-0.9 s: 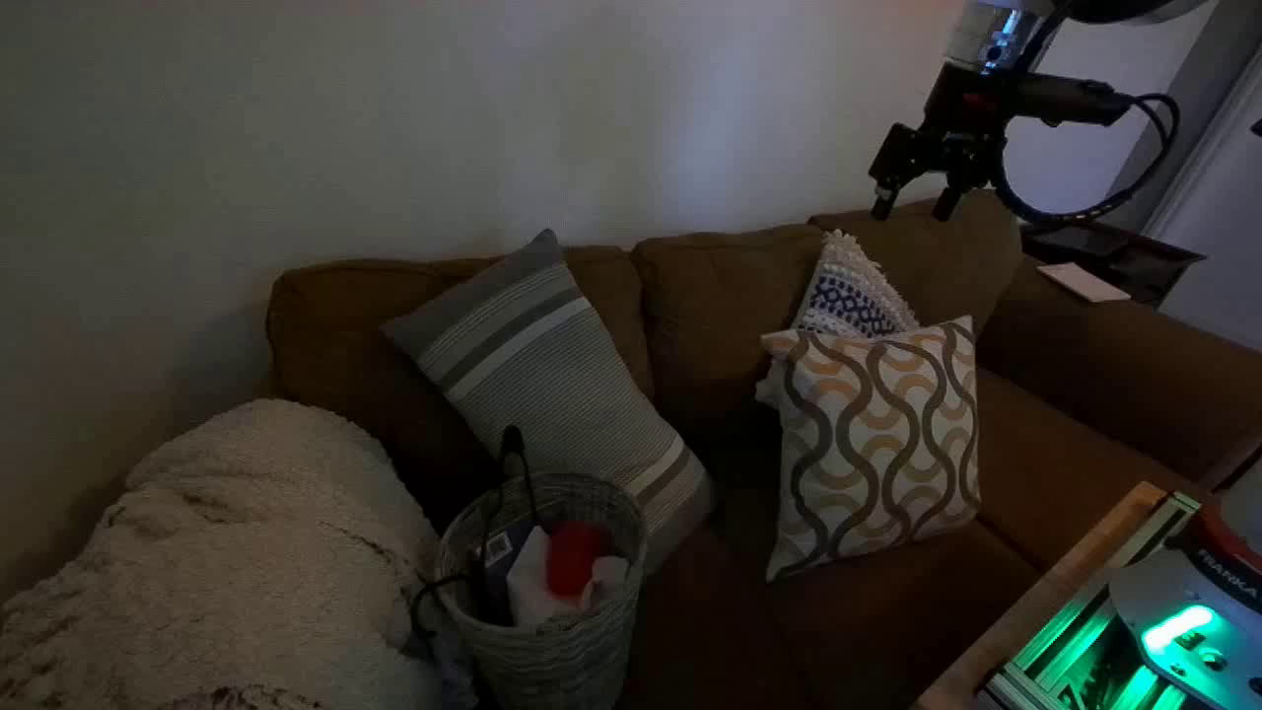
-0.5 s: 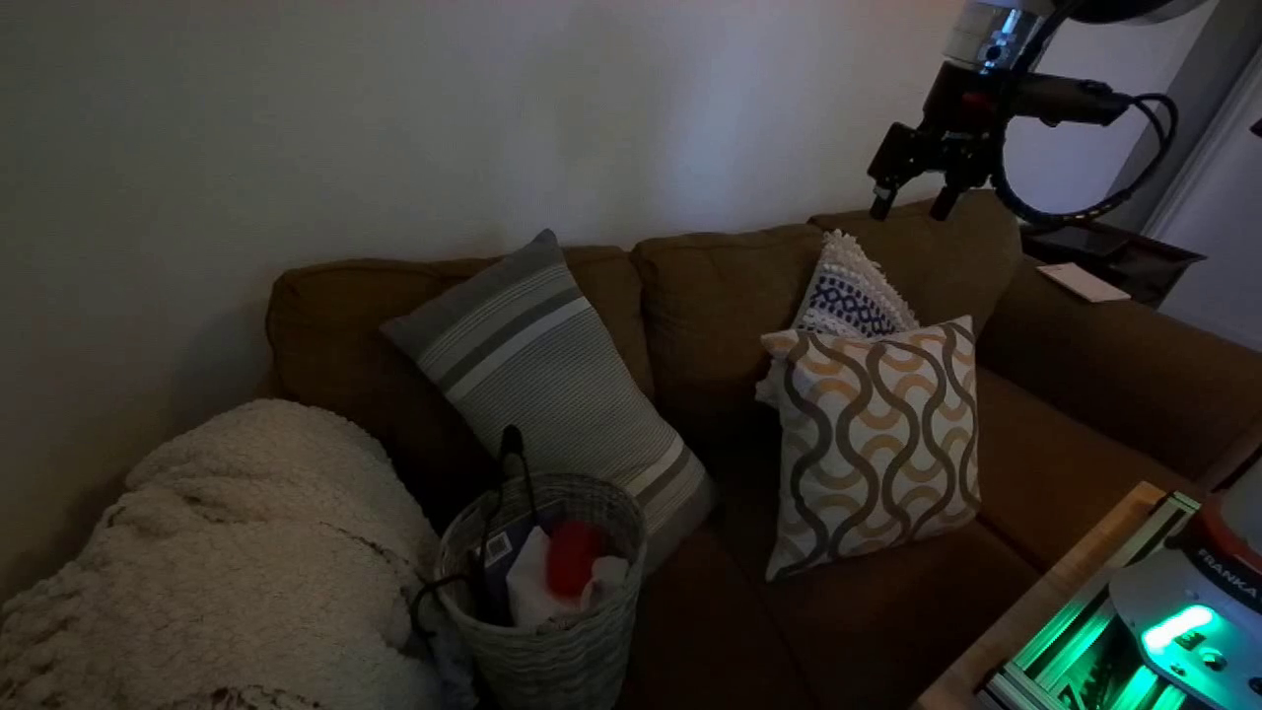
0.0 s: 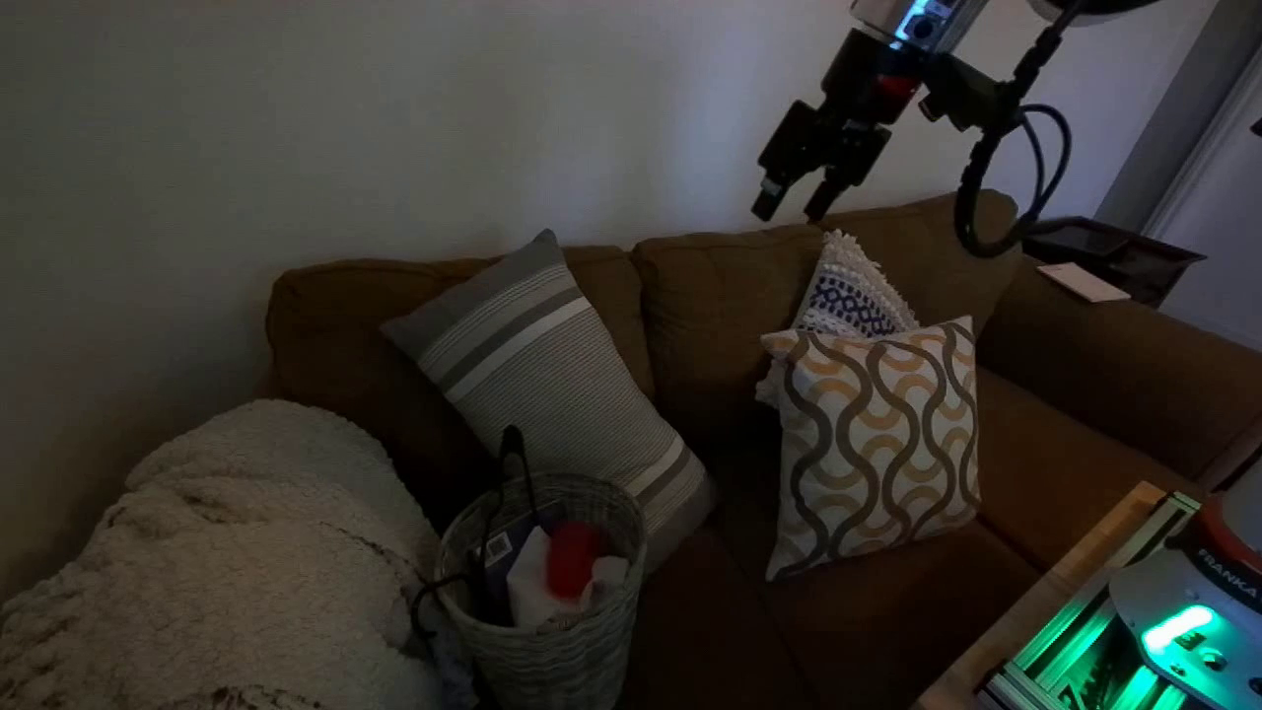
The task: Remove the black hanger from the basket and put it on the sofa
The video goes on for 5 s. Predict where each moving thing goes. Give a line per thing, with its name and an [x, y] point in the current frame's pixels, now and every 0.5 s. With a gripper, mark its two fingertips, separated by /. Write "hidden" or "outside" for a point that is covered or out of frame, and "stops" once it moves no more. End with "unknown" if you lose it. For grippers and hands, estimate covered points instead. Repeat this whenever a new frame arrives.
black clothes hanger: [493, 550] [493, 550] [493, 550] [493, 550] [493, 550] [493, 550] [493, 550] [493, 550] [490, 550] [500, 509] [518, 442]
gripper: [808, 216]/[761, 217] [664, 280]/[613, 284] [638, 348]/[587, 359] [608, 440]/[539, 455] [571, 535]/[496, 550] [565, 540]/[490, 553] [542, 543]/[473, 540] [508, 553]/[461, 548] [506, 557]/[466, 553] [482, 533]/[476, 533] [468, 431]/[462, 429]

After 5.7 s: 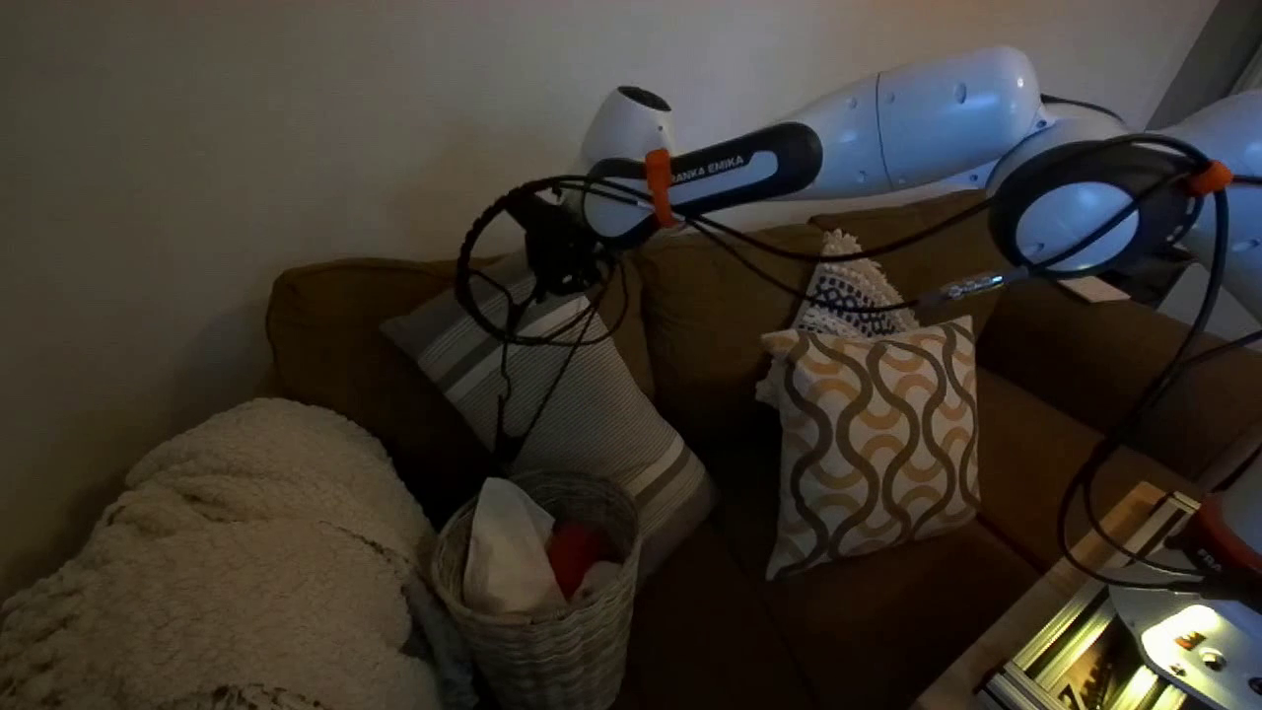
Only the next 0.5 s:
black clothes hanger: [542, 351] [587, 323]
gripper: [540, 301]/[537, 298] [600, 283]/[598, 280]

